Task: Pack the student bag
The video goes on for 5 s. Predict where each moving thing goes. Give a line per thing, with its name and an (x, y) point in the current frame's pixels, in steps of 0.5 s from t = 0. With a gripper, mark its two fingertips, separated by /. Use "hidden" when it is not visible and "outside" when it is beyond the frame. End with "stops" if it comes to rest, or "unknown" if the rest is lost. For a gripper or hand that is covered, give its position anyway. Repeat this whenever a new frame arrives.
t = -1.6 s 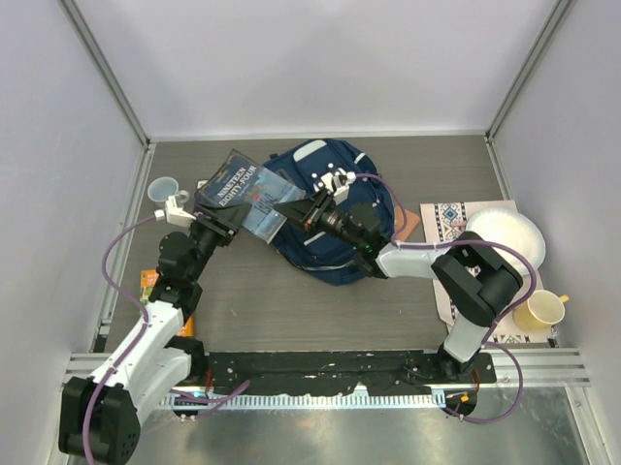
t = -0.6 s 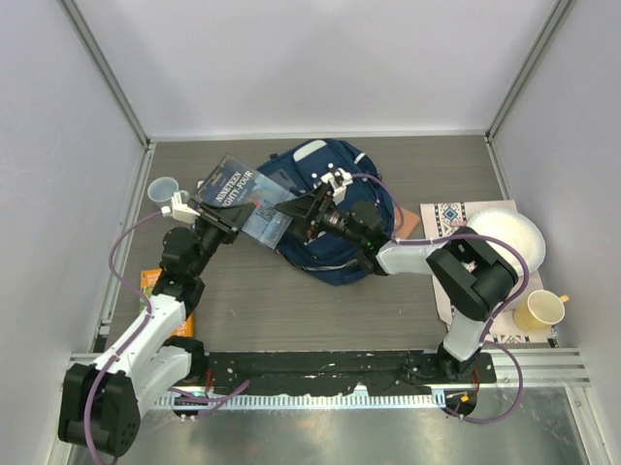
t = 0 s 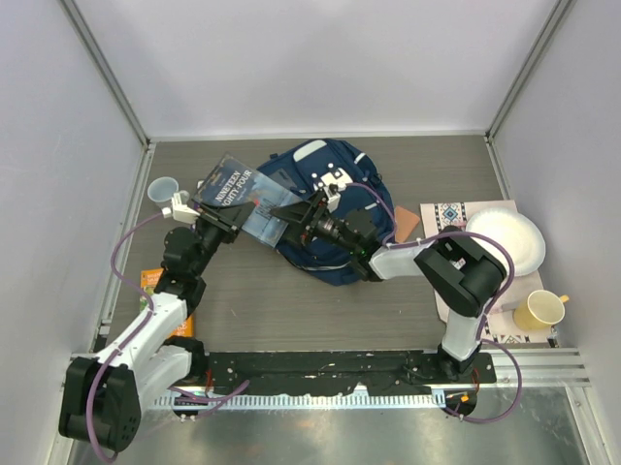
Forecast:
dark blue Nineteen Eighty-Four book: (246, 201) (308, 196) (370, 191) (432, 186) (452, 182) (454, 183) (451, 186) (440, 196) (410, 218) (375, 221) (357, 213)
robot's left gripper: (251, 206)/(252, 203) (251, 205)/(252, 202) (248, 212)/(263, 199) (317, 214)/(345, 220) (355, 242)/(382, 259) (355, 246)/(372, 257) (358, 247)/(358, 247) (339, 207)/(339, 207) (335, 192)/(335, 192) (337, 190)/(337, 190) (341, 192)/(341, 192)
robot's right gripper: (271, 212)/(271, 227) (269, 213)/(269, 217) (334, 196)/(336, 199) (426, 197)/(431, 201) (444, 195)/(450, 199) (447, 198)/(453, 202) (446, 199)/(452, 203) (439, 208)/(445, 212) (416, 229)/(420, 233) (380, 231)/(382, 236) (368, 211)/(369, 216)

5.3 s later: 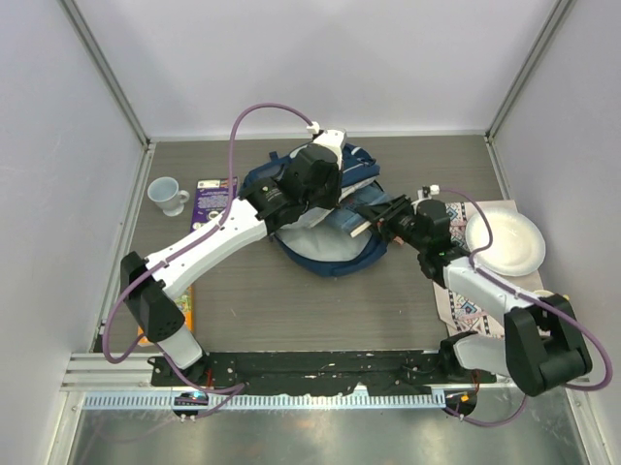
dark blue Nineteen Eighty-Four book: (349, 208) (335, 210) hidden hidden hidden hidden hidden hidden hidden hidden hidden
robot's left gripper: (341, 192)/(341, 192) (342, 192)/(342, 192) (342, 191)/(343, 191) (340, 195)/(340, 195) (333, 195)/(334, 195) (331, 202)/(332, 202) (328, 222)/(340, 223) (250, 212)/(284, 206) (159, 280)/(182, 251) (137, 297)/(152, 265) (134, 313)/(147, 281)
robot's right gripper: (356, 210)/(357, 215) (331, 207)/(334, 210) (320, 194)/(322, 198) (313, 206)/(322, 221) (322, 223)/(323, 224) (334, 225)/(340, 231) (381, 228)/(392, 237) (346, 212)/(360, 219) (297, 250)/(313, 252) (293, 257)/(308, 258) (291, 261)/(306, 262)

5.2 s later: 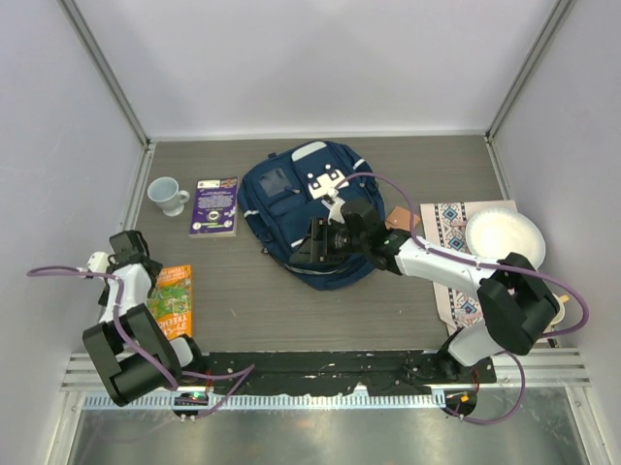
orange Treehouse book: (166, 305) (187, 296) (212, 287) (226, 282) (233, 278) (237, 275) (238, 273) (243, 257) (254, 234) (267, 229) (276, 231)
robot's left gripper: (137, 312)/(150, 281) (163, 301)/(174, 269) (188, 295)/(200, 265) (205, 290)/(221, 265) (212, 284)/(226, 267) (217, 270)/(228, 258) (225, 267)/(226, 267) (228, 253)/(229, 252) (237, 226)/(237, 226) (256, 224)/(256, 224) (240, 232)/(257, 222)
robot's right gripper: (291, 261)/(306, 262) (285, 267)/(301, 268) (264, 279)/(280, 278) (249, 281)/(266, 280) (246, 281)/(262, 280) (249, 281)/(262, 280) (249, 280)/(263, 280) (263, 256)/(280, 258) (268, 242)/(282, 247) (268, 239)/(274, 242) (289, 241)/(293, 242)

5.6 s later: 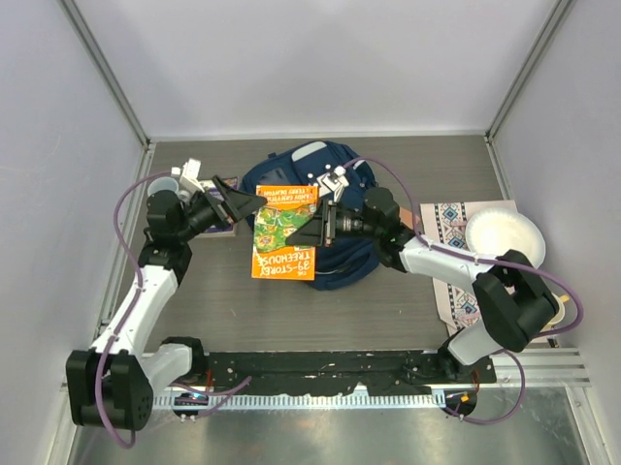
orange Treehouse book: (285, 232) (277, 226) (268, 220) (264, 206) (271, 198) (271, 200) (278, 201) (322, 201) (414, 199) (430, 205) (430, 205)
robot's left gripper: (254, 209)/(266, 200) (276, 210)/(278, 209) (261, 205)/(265, 203) (242, 190)/(243, 186) (251, 183)/(251, 179) (251, 186)/(251, 182) (258, 188)/(258, 184) (263, 202)/(275, 187) (322, 232)/(350, 240) (347, 257)/(368, 273) (353, 259)/(358, 263)
robot's right gripper: (287, 242)/(288, 242) (284, 245)/(285, 246) (301, 224)/(318, 225) (308, 236)/(322, 244) (284, 212)/(293, 223) (284, 208)/(287, 217) (288, 213)/(289, 216) (317, 213)/(321, 216) (413, 212)/(420, 216) (427, 217)/(434, 222) (425, 217)/(432, 222)

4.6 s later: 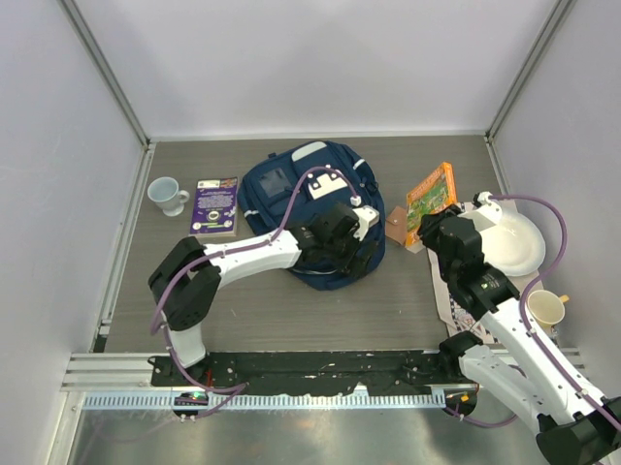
orange Treehouse book: (431, 205) (429, 205) (428, 211) (394, 233) (364, 232) (342, 227) (329, 217) (330, 222) (327, 220) (326, 218) hidden
robot's left gripper: (345, 258)/(365, 273) (354, 260)/(354, 260) (345, 241)/(345, 241) (337, 199)/(337, 199) (340, 201)/(341, 201) (345, 203)/(346, 203) (342, 204)/(342, 204) stops
robot's right gripper: (426, 217)/(433, 222) (425, 217)/(432, 222) (424, 223)/(431, 228) (396, 237)/(401, 242) (366, 236)/(370, 241) (343, 231)/(346, 235) (331, 212)/(334, 217) (329, 230)/(337, 242) (335, 242)/(339, 247) (322, 219)/(324, 223) (322, 214)/(327, 225)

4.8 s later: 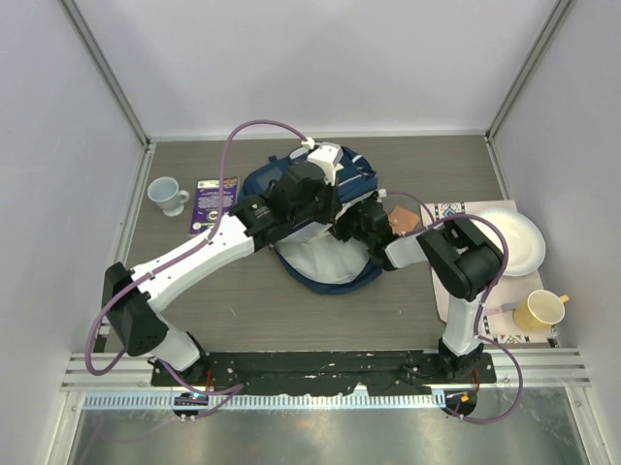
robot's left gripper: (342, 206)/(342, 206) (341, 208)/(342, 208) (342, 214)/(343, 214) (348, 248)/(351, 249) (300, 213)/(334, 218) (216, 236)/(247, 224) (183, 242)/(211, 223) (184, 233)/(209, 215) (182, 229)/(208, 213) (192, 228)/(215, 215) (200, 242)/(215, 231)
robot's right gripper: (318, 214)/(321, 220) (327, 218)/(334, 232) (368, 221)/(381, 234) (397, 212)/(416, 229) (367, 202)/(388, 215) (289, 209)/(309, 214) (245, 219)/(262, 222) (229, 219)/(245, 223) (225, 218)/(240, 221) (227, 220)/(238, 222) (239, 227)/(241, 227)

